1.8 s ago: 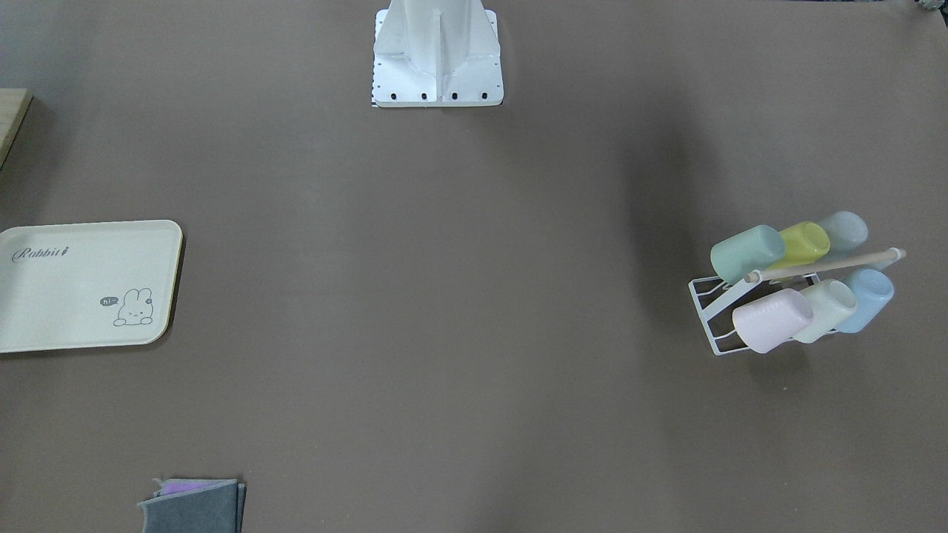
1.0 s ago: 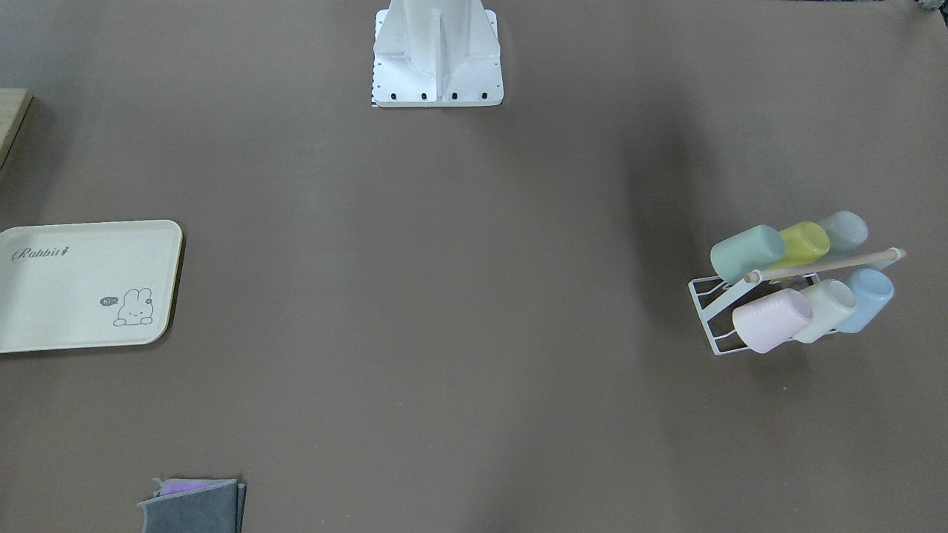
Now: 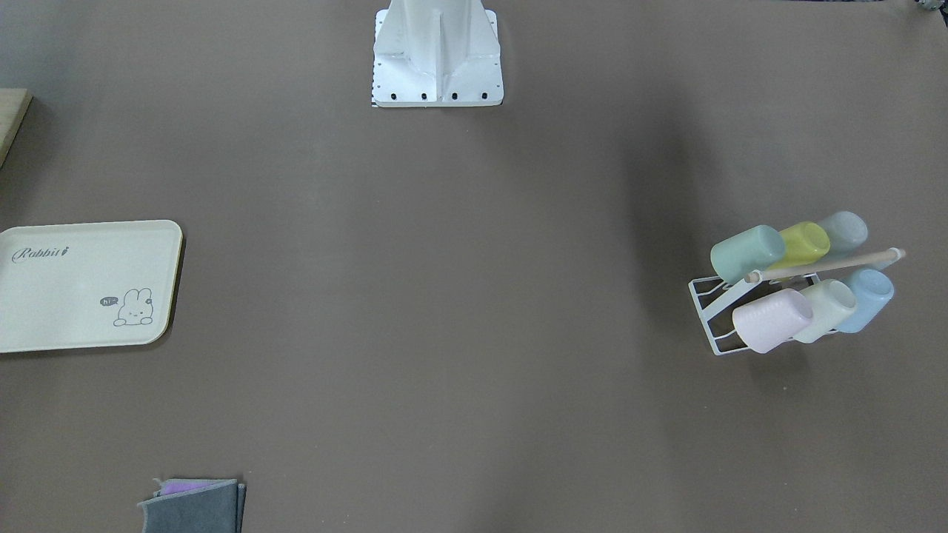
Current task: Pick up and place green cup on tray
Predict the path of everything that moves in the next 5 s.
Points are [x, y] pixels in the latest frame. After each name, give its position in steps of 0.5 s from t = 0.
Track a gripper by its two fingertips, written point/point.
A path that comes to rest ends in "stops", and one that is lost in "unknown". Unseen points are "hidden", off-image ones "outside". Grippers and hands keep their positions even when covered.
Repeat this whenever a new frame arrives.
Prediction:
white rabbit tray: [81, 286] [81, 286] [81, 286] [81, 286] [81, 286] [81, 286] [82, 286] [85, 286] [87, 286] [138, 283] [197, 279]
robot's left gripper: outside outside outside outside outside outside outside outside/[884, 86] [859, 87]/[786, 67] [783, 110]/[727, 87] [747, 144]/[707, 123]
robot's right gripper: outside outside outside outside outside outside [0, 310]/outside outside outside outside [48, 312]/[46, 313]

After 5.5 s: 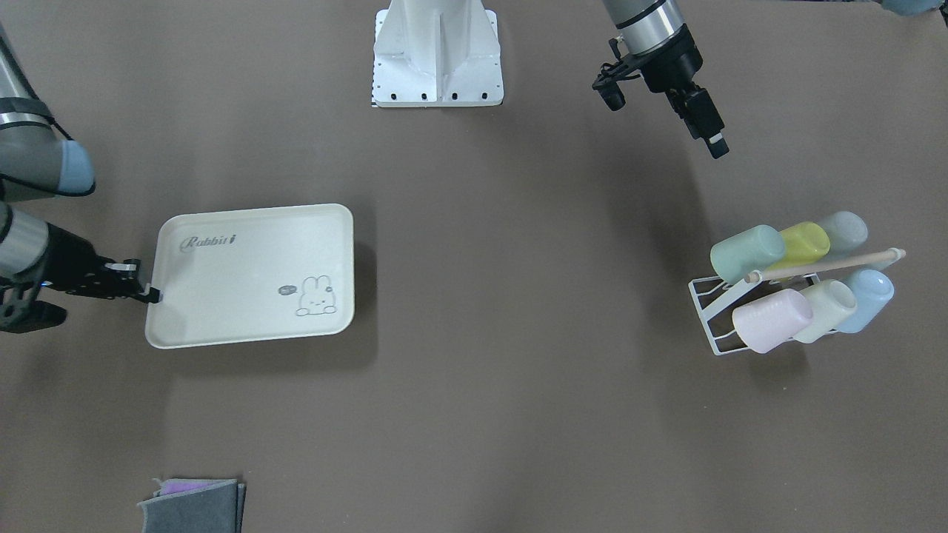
white rabbit tray: [252, 275] [370, 261] [437, 262] [470, 273] stops
robot's left gripper: [722, 155]/[703, 137] [724, 168]/[730, 152] [728, 188]/[744, 171] [729, 206]/[752, 187] [737, 224]/[762, 201] [740, 239]/[766, 217] [734, 250]/[762, 228] [737, 264]/[765, 241] [744, 270]/[771, 246] [747, 274]/[771, 252] [748, 276]/[768, 258]
robot's right gripper: [162, 300]/[160, 300] [296, 278]/[294, 278] [356, 275]/[354, 276] [383, 287]/[381, 287] [380, 285]/[376, 286] [365, 290]/[338, 293] [286, 282]/[225, 288] [110, 286]/[37, 305] outside outside outside

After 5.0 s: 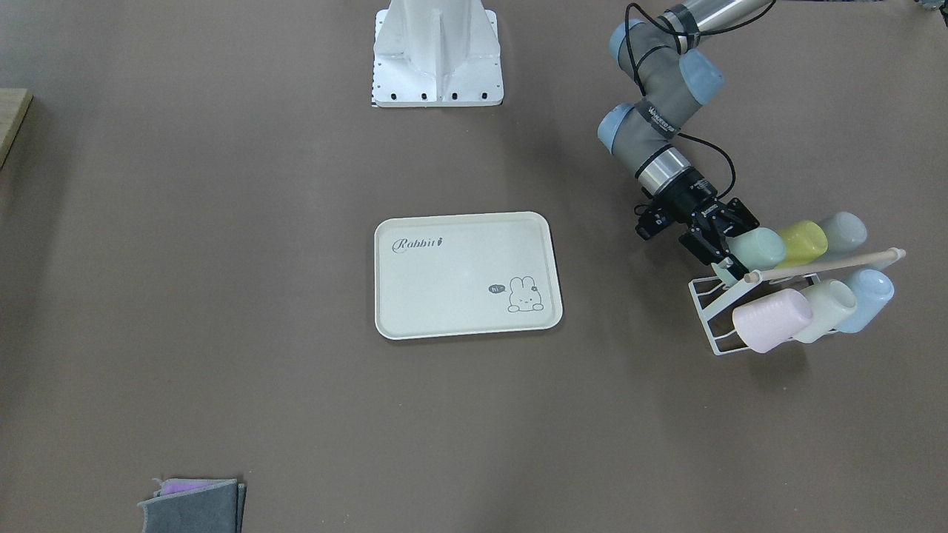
green cup: [748, 255] [771, 228] [794, 201] [813, 178] [809, 174] [747, 188] [629, 220] [538, 251] [496, 257] [472, 253] [454, 249]
robot's left gripper: [748, 276]/[768, 258] [775, 268]/[797, 249] [800, 235]/[824, 216] [819, 184]/[842, 174] [844, 179]/[841, 172] [762, 205]/[733, 195] [639, 243]/[606, 225] [554, 276]/[521, 255] [484, 294]/[453, 267] [461, 279]/[433, 250] [460, 275]/[433, 246]

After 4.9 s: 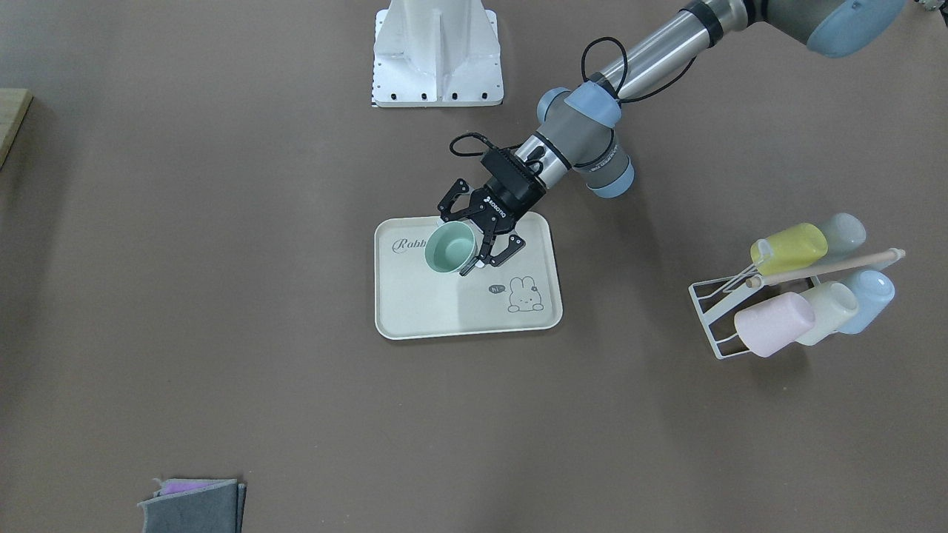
green cup: [453, 249] [457, 252] [461, 255] [465, 259] [469, 257] [474, 256] stops
robot's left gripper: [458, 274]/[431, 244] [465, 278]/[438, 249] [466, 279]/[440, 251] [474, 278]/[444, 246] [496, 268]/[460, 229] [502, 254]/[462, 212] [514, 278]/[458, 236] [561, 240]/[484, 206] [761, 249]/[677, 219] outside/[936, 243] outside

